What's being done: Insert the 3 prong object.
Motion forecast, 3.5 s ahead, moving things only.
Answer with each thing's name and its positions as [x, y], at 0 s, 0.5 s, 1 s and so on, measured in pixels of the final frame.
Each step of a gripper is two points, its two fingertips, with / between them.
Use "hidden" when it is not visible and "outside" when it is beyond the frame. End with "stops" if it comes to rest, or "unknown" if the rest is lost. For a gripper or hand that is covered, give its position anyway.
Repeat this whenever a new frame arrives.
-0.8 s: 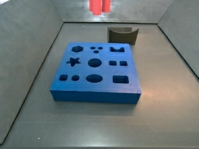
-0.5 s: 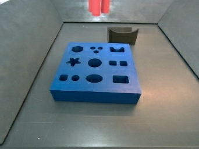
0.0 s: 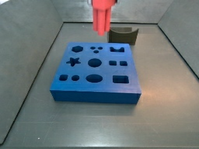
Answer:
red three-prong peg: [102, 13] [100, 24] [98, 31] [97, 32] [96, 34] [97, 38] [97, 42] [98, 45]
robot gripper: [90, 6]/[117, 3] [90, 25]/[111, 21] [89, 32]/[109, 29] [87, 33]/[108, 30] [87, 34]/[107, 32] [88, 38]/[107, 36] [89, 42]/[107, 40] [89, 45]/[108, 44]

